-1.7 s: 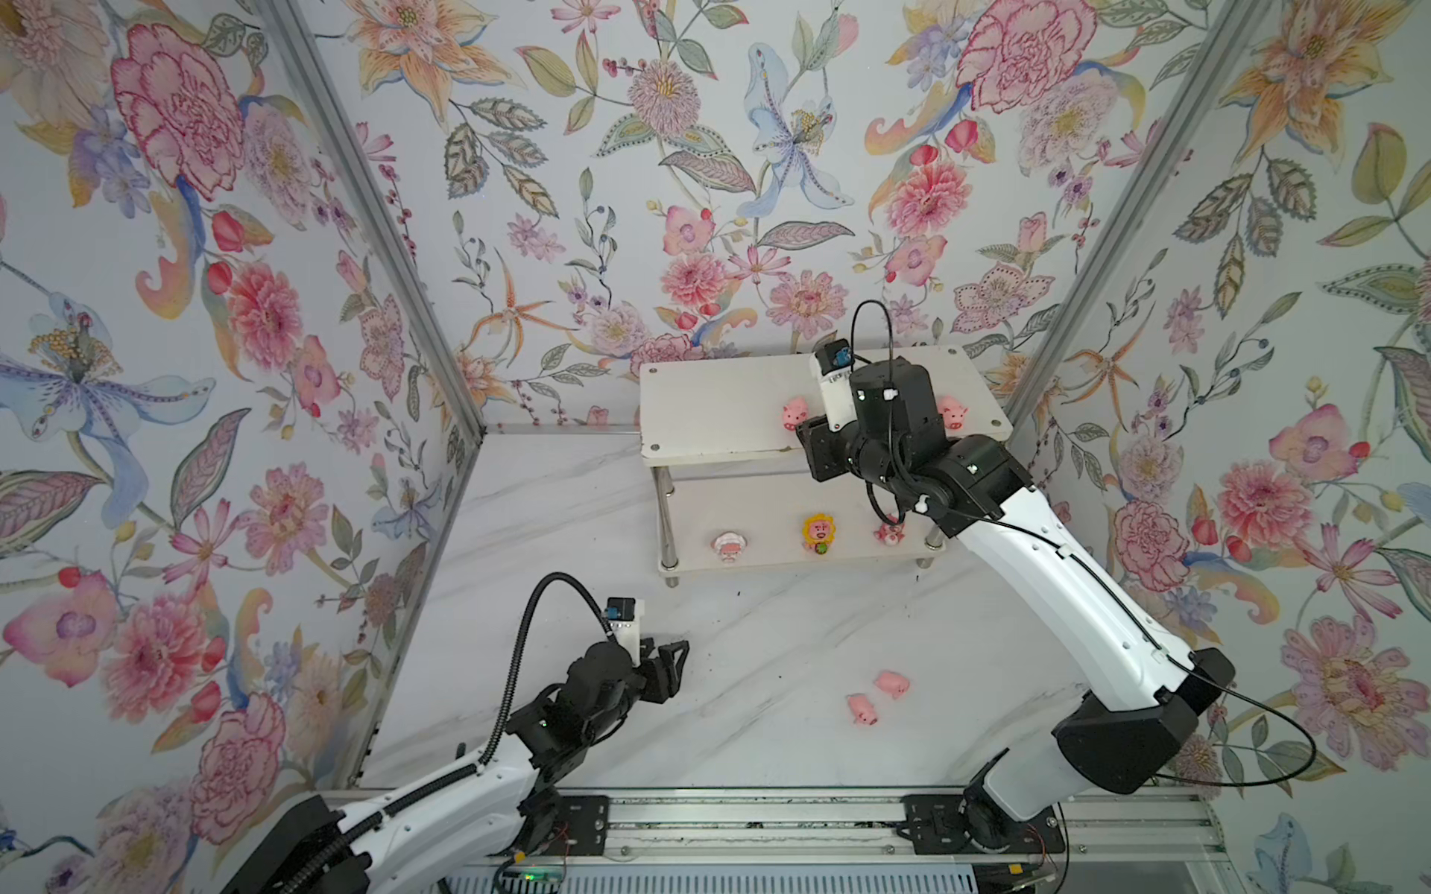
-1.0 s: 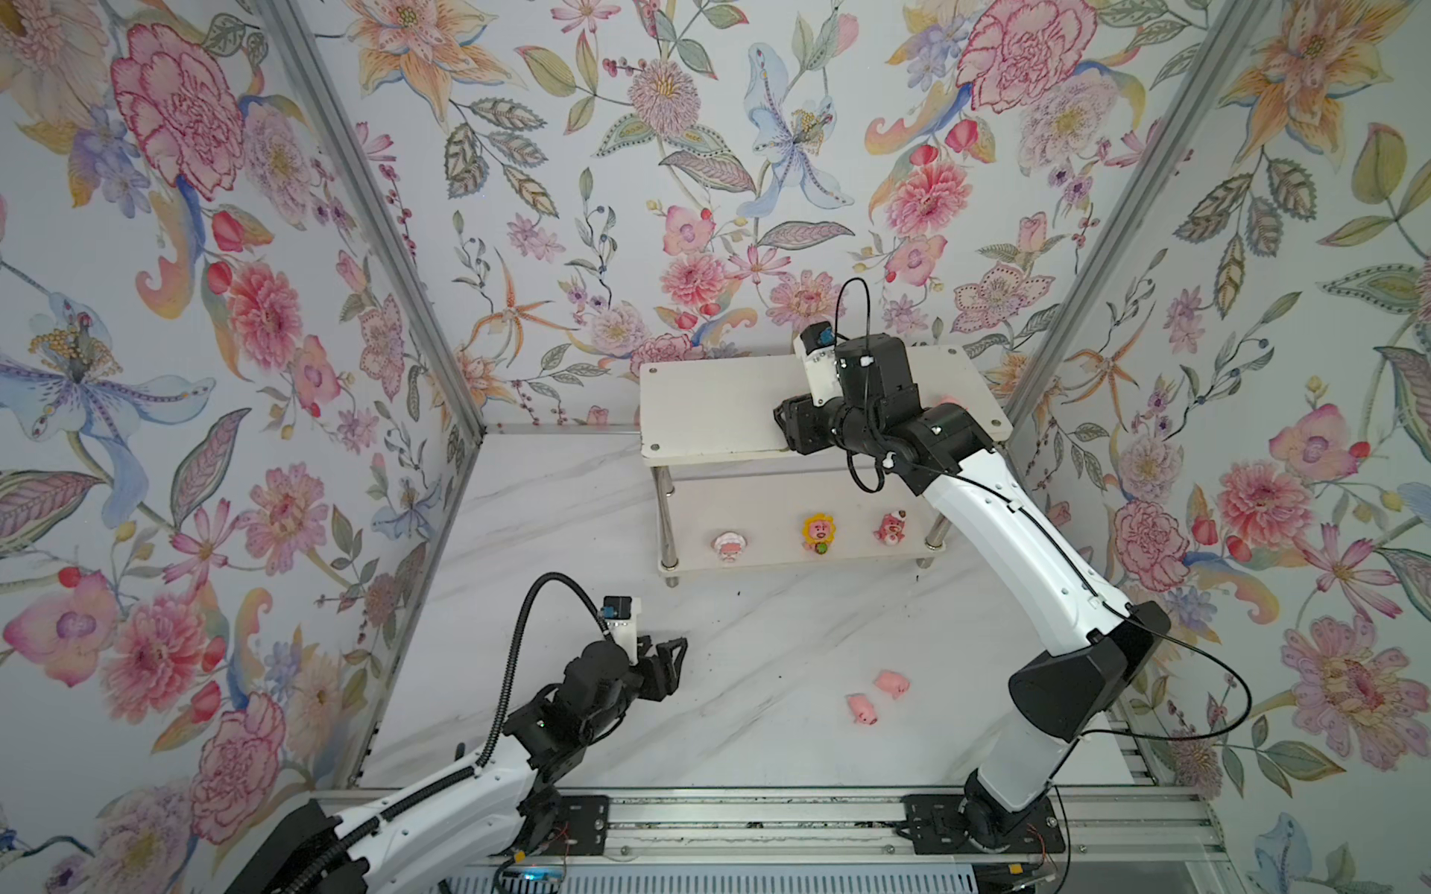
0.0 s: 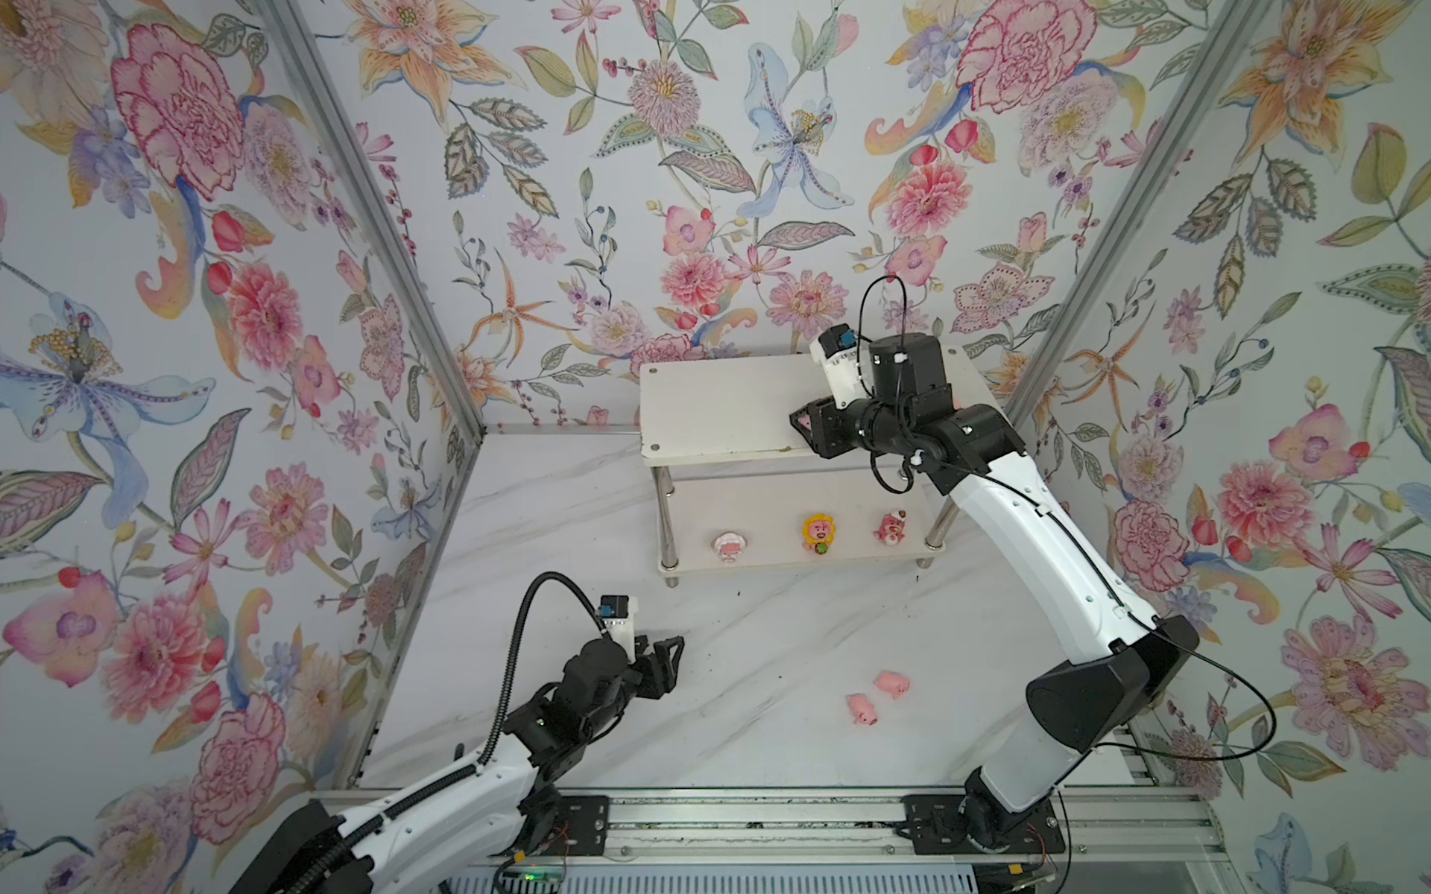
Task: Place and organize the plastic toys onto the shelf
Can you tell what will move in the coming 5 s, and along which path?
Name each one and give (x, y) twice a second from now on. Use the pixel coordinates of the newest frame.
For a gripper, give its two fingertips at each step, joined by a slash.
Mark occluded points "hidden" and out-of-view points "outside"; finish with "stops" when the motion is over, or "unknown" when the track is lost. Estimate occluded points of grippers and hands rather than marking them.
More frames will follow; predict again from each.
robot's left gripper: (647, 639)/(682, 641) (649, 642)/(683, 644) (649, 642)/(683, 644) (649, 643)/(684, 645) (650, 642)/(685, 644) (650, 642)/(685, 644) (649, 642)/(685, 645) (649, 642)/(685, 645) (660, 629)/(695, 634) (679, 639)/(713, 646) (682, 635)/(715, 642)
robot's right gripper: (791, 419)/(813, 411) (778, 422)/(808, 410) (774, 419)/(810, 405) (830, 398)/(872, 383) (855, 428)/(894, 419) (856, 418)/(881, 413) (864, 416)/(884, 412) (861, 419)/(899, 413) (892, 511)/(927, 503) (850, 709)/(880, 699) (848, 716)/(876, 710)

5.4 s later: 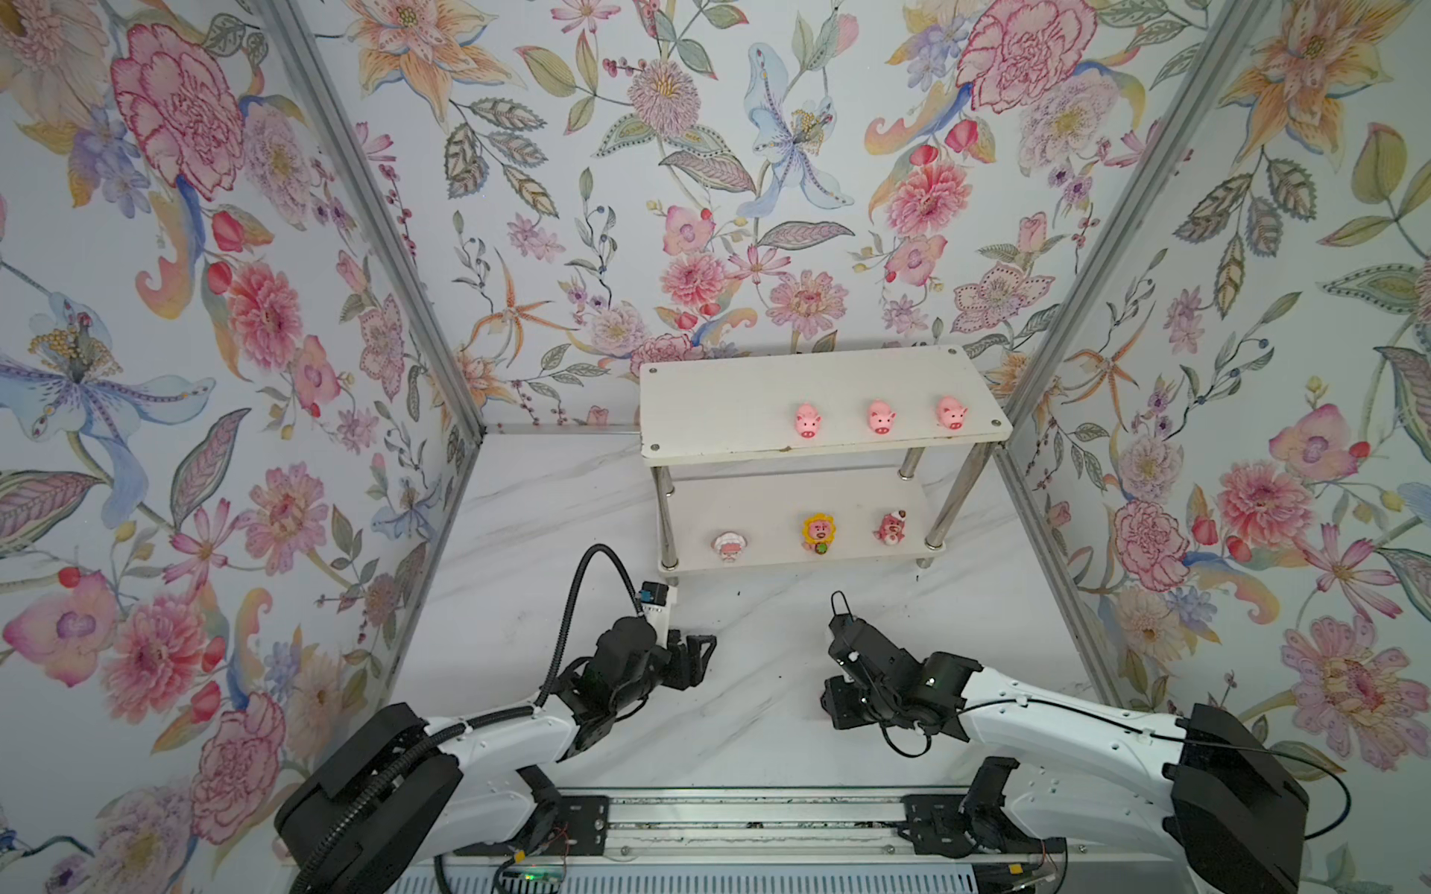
pink toy pig: (834, 708) (768, 701) (758, 697) (762, 695) hidden hidden (736, 700) (736, 695) hidden (733, 460) (731, 434)
robot's left gripper: (682, 635)/(715, 642) (678, 633)/(713, 639) (675, 628)/(710, 634) (674, 629)/(709, 635) (670, 622)/(705, 627) (662, 627)/(697, 631) stops
robot's right gripper: (822, 703)/(835, 701) (745, 702)/(752, 701) (755, 694)/(771, 692) (770, 697)/(798, 689) (732, 705)/(755, 686) (742, 714)/(769, 691) (727, 724)/(750, 704) (731, 709)/(749, 696) (727, 655)/(736, 650) (733, 479)/(744, 475) (729, 444)/(743, 440)

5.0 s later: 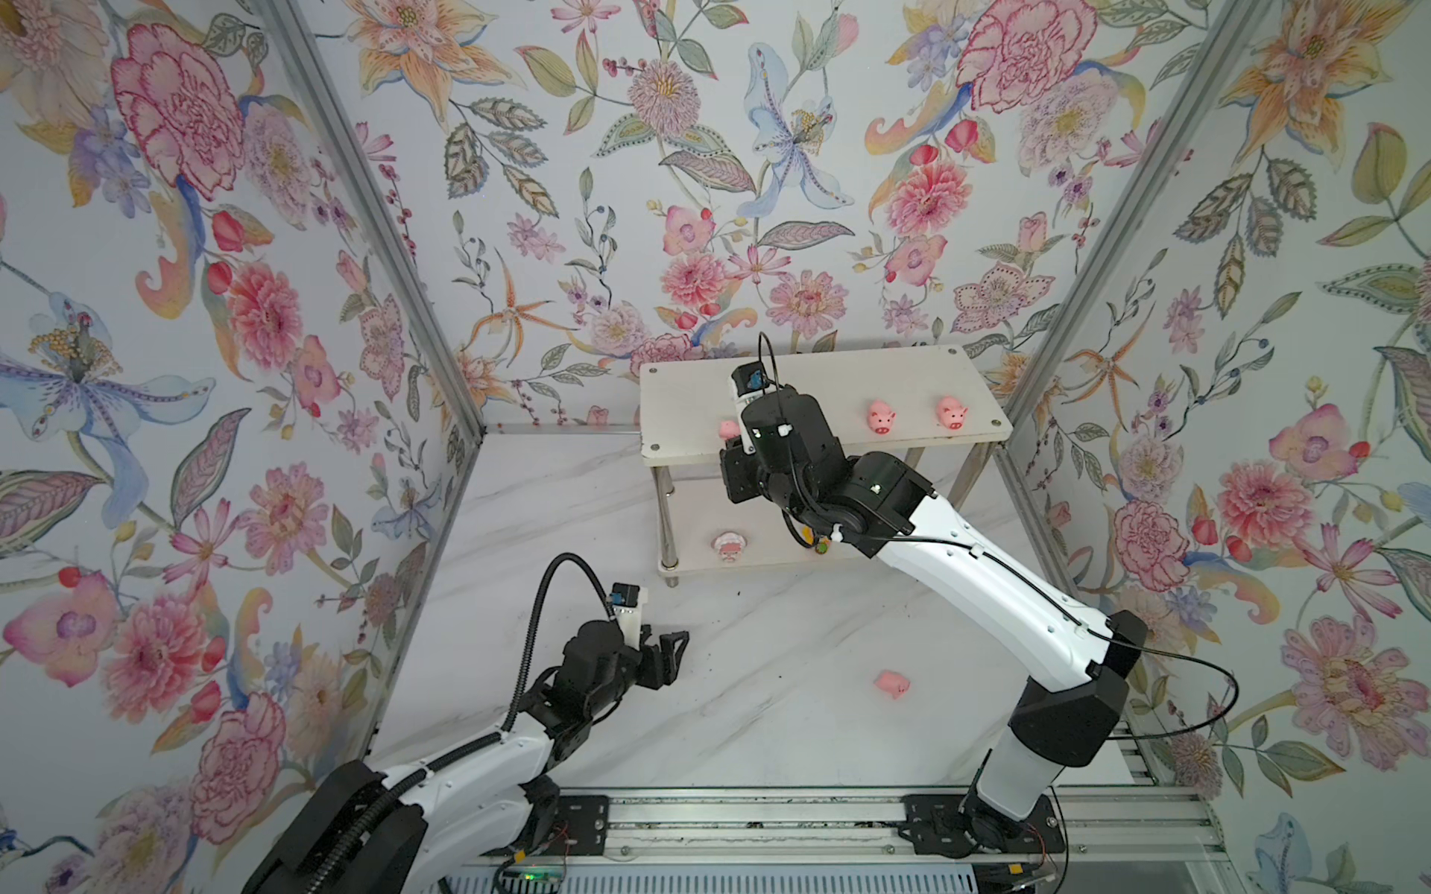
robot's right gripper: (729, 444)/(743, 440) (733, 433)/(755, 427) (724, 436)/(752, 429) (711, 443)/(745, 435) (712, 440)/(752, 430) (707, 425)/(738, 417) (719, 424)/(745, 418) (727, 421)/(753, 415) (701, 432)/(743, 423) (714, 431)/(751, 425) (718, 426)/(742, 423)

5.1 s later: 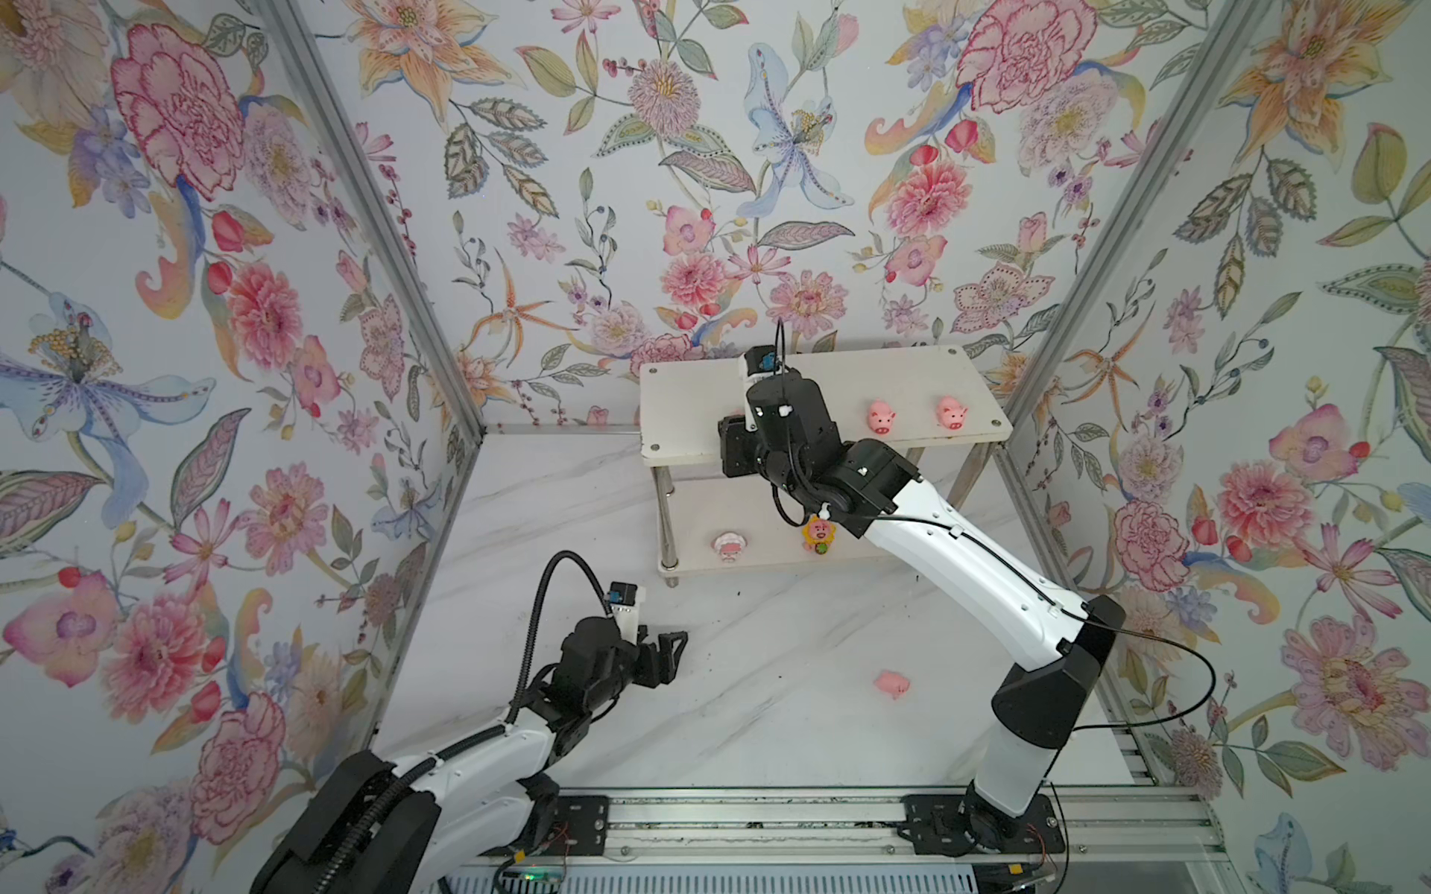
pink toy pig: (892, 684) (892, 684) (892, 684) (892, 684) (892, 684) (848, 682) (804, 680) (771, 683) (755, 691) (751, 693) hidden
robot's right gripper: (721, 425)/(744, 422) (721, 424)/(751, 420) (723, 429)/(766, 422) (776, 464)/(818, 456) (847, 603)/(890, 600) (883, 681)/(927, 687) (827, 677)/(838, 678) (748, 681)/(759, 682) (748, 664)/(774, 663) (753, 699)/(754, 699) (716, 677)/(717, 676)

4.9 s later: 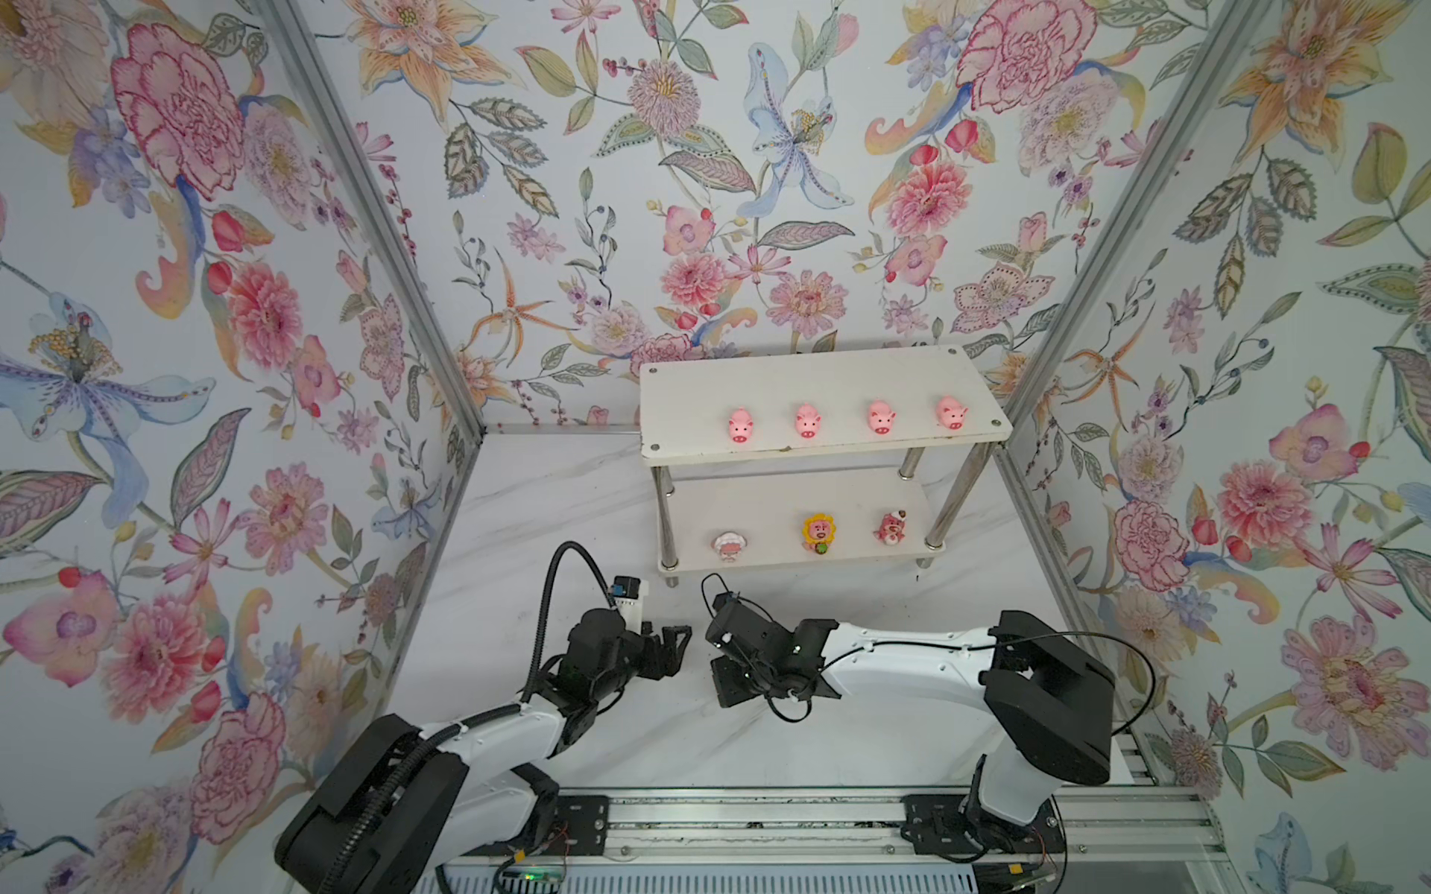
pink toy pig: hidden (747, 684) (745, 679) (720, 677) (718, 675) (720, 673) (716, 664) (684, 548) hidden hidden hidden
robot's left gripper: (652, 626)/(690, 631) (652, 620)/(690, 626) (658, 626)/(694, 630) (659, 644)/(696, 650) (685, 682)/(717, 693) (708, 679)/(735, 688) (714, 672)/(724, 674) (679, 555)/(693, 555) (655, 445)/(676, 443) (660, 435)/(680, 434) (669, 430)/(692, 429)
robot's right gripper: (722, 679)/(723, 678) (729, 648)/(738, 645) (733, 707)/(763, 692) (690, 719)/(716, 701) (801, 649)/(818, 646) (841, 659)/(854, 659) stops

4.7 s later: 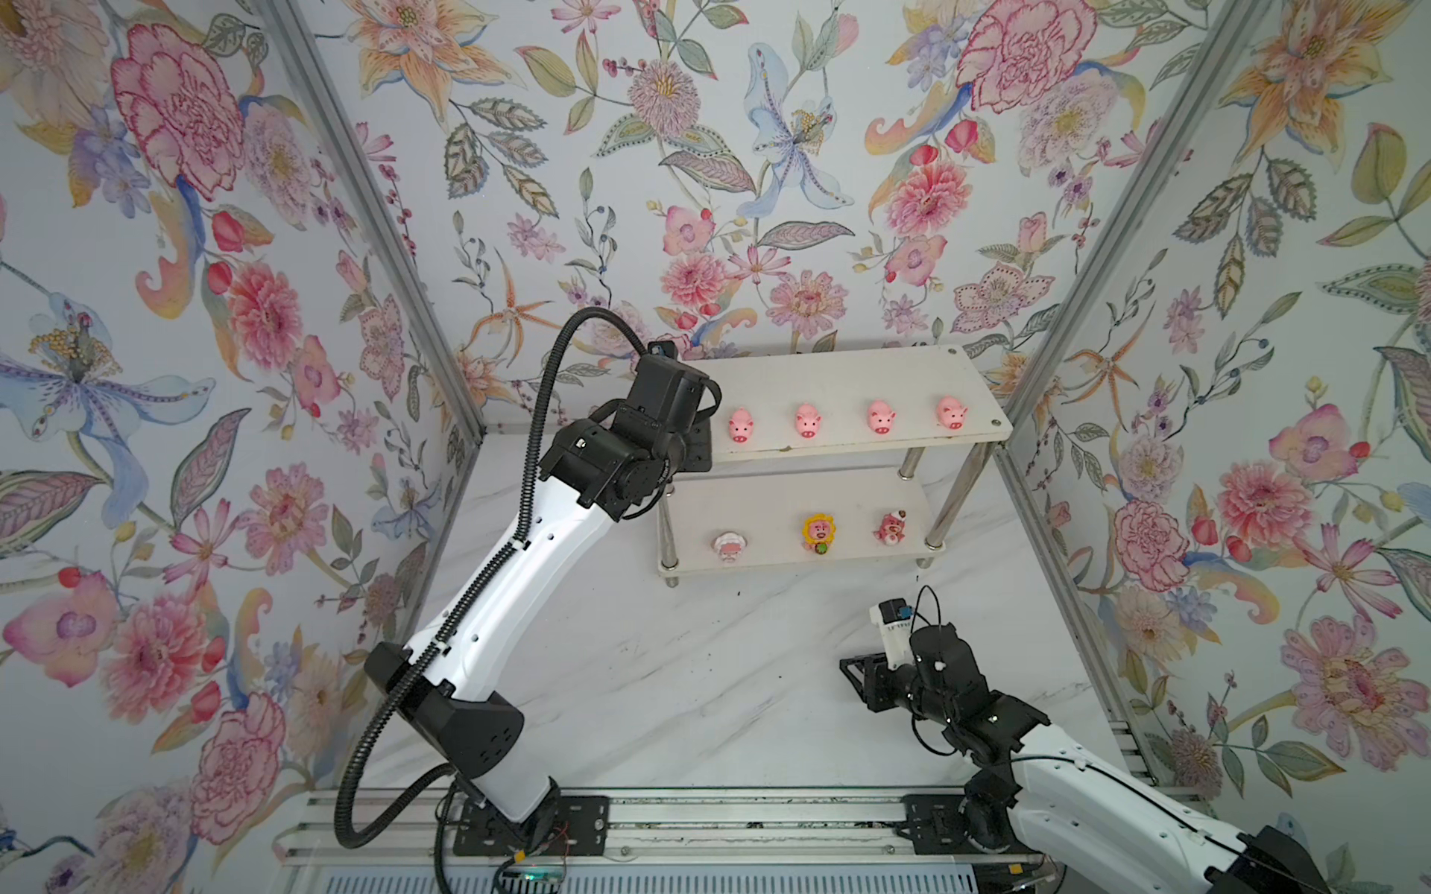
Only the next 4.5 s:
robot's left gripper: (671, 433)/(692, 432) (663, 431)/(695, 430) (648, 419)/(699, 417) (581, 494)/(633, 492) (570, 588)/(624, 586) (517, 592)/(580, 576) (495, 585)/(560, 567) (492, 588)/(555, 573) (488, 561)/(551, 549) (483, 560)/(546, 547)
robot's right gripper: (841, 664)/(854, 662) (841, 664)/(854, 662) (841, 665)/(856, 662) (850, 656)/(871, 655) (869, 626)/(913, 628) (909, 586)/(971, 595) (942, 596)/(1008, 613) (956, 600)/(1020, 621) (956, 571)/(1016, 592) (951, 557)/(1010, 576)

